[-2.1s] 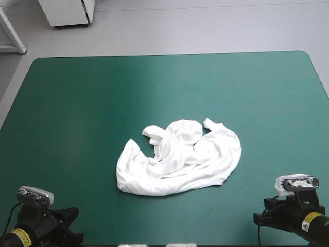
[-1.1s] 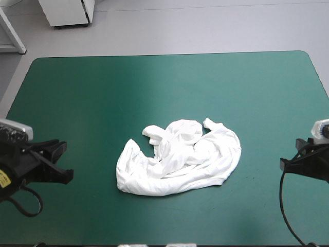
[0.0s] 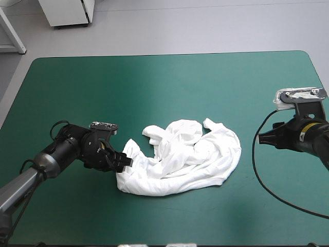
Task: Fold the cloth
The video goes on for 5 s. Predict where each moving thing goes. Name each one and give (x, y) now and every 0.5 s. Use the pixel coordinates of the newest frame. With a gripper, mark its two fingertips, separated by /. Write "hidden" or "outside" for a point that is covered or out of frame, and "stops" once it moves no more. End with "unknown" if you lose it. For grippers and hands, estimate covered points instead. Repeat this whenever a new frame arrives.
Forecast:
white T-shirt: (180, 160) (180, 160) (180, 160) (180, 160) (180, 160) (183, 139) (189, 111) (183, 87) (170, 94) (182, 135) (178, 151)
left gripper: (122, 158)/(116, 171) (131, 165)/(126, 175) (130, 170)/(128, 175) (130, 171)/(129, 175) (130, 171)/(129, 175) (118, 130)/(117, 134) (102, 76)/(101, 81) (62, 25)/(62, 31) (33, 6)/(34, 11) (107, 41)/(107, 44) (121, 71)/(120, 75)
right gripper: (275, 125)/(277, 147) (264, 123)/(269, 143) (238, 135)/(242, 151) (226, 142)/(229, 156) (226, 149)/(228, 154) (247, 118)/(248, 122) (275, 74)/(275, 79) (302, 40)/(302, 46) outside (262, 37)/(262, 42) (234, 77)/(235, 80)

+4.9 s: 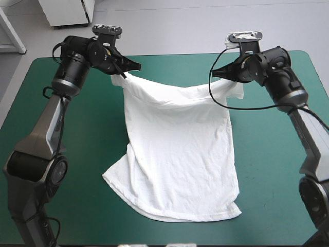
left gripper: (119, 73)/(118, 75) (128, 64)/(125, 74) (135, 56)/(131, 73) (99, 94)/(96, 111) (97, 132)/(89, 150) (110, 152)/(103, 166) (113, 167)/(108, 175) (111, 173)/(108, 177) stops
right gripper: (234, 78)/(235, 80) (232, 72)/(234, 81) (231, 67)/(233, 83) (263, 111)/(264, 131) (273, 139)/(275, 161) (272, 141)/(274, 164) (272, 142)/(274, 165) (260, 154)/(263, 176) (240, 174)/(243, 194) (219, 196)/(223, 213) (226, 208)/(228, 212)

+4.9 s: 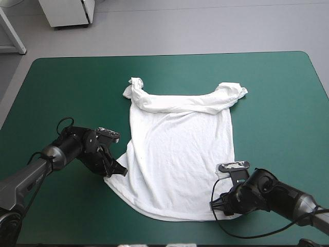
white T-shirt: (178, 153) (179, 152) (185, 108) (181, 76) (164, 78) (174, 67) (184, 57) (188, 63) (189, 86) (188, 109) (187, 126)
left gripper: (110, 174)/(108, 177) (116, 171)/(114, 174) (101, 80)/(101, 83) (76, 0)/(77, 4) outside outside (126, 20)/(127, 23) (128, 48)/(128, 50) (128, 101)/(128, 104) (119, 148)/(119, 151) (111, 175)/(110, 183)
right gripper: (226, 209)/(228, 215) (228, 203)/(230, 207) (258, 92)/(258, 96) (286, 0)/(286, 5) outside outside (247, 34)/(247, 37) (244, 60)/(244, 63) (247, 104)/(247, 106) (256, 145)/(256, 148) (258, 171)/(259, 180)

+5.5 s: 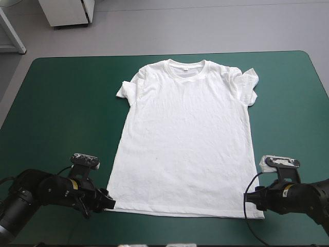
white T-shirt: (186, 140) (186, 140) (186, 140) (186, 140) (186, 140) (186, 140) (186, 140) (186, 140) (186, 136) (185, 124) (182, 104)
left gripper: (107, 191)/(105, 208) (120, 125)/(114, 143) (132, 104)/(129, 117) (135, 106)/(132, 115) (134, 111)/(132, 116) (134, 115)/(132, 117) (134, 115)/(132, 117) (134, 115)/(132, 117) (134, 106)/(132, 108) (123, 84)/(121, 87) (108, 55)/(107, 59)
right gripper: (257, 188)/(259, 208) (261, 130)/(263, 150) (263, 99)/(263, 116) (257, 98)/(257, 113) (251, 101)/(250, 116) (244, 104)/(244, 118) (239, 101)/(238, 114) (243, 113)/(243, 118) (244, 104)/(244, 107) (254, 85)/(254, 88) (268, 62)/(268, 66)

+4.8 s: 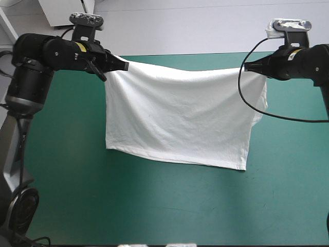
white T-shirt: (184, 113) (180, 90) (187, 48) (189, 78) (186, 101) (185, 124) (184, 129) stops
left gripper: (112, 66)/(111, 69) (103, 40)/(102, 44) (119, 5)/(119, 9) (131, 55)/(130, 58) (123, 116)/(122, 119) (120, 156)/(119, 159) (115, 151)/(112, 159) (110, 134)/(105, 150) (106, 126)/(101, 142) (112, 132)/(107, 143) (113, 139)/(110, 144)
right gripper: (263, 70)/(263, 74) (275, 50)/(275, 54) (264, 8)/(264, 12) (245, 60)/(245, 62) (244, 122)/(245, 125) (248, 154)/(249, 157) (252, 145)/(253, 154) (256, 126)/(257, 142) (259, 114)/(260, 134) (261, 113)/(262, 133) (262, 113)/(264, 133)

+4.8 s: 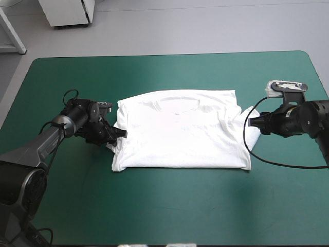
left gripper: (115, 136)/(111, 145) (112, 137)/(110, 140) (117, 129)/(115, 132) (135, 135)/(133, 138) (151, 127)/(144, 138) (126, 118)/(118, 132) (100, 113)/(94, 129) stops
right gripper: (262, 113)/(263, 133) (262, 113)/(264, 133) (263, 113)/(264, 133) (263, 113)/(264, 133) (263, 113)/(264, 133) (261, 115)/(270, 127) (258, 117)/(274, 122) (255, 123)/(268, 125) (256, 125)/(259, 125) (231, 115)/(234, 115) (214, 121)/(216, 121)

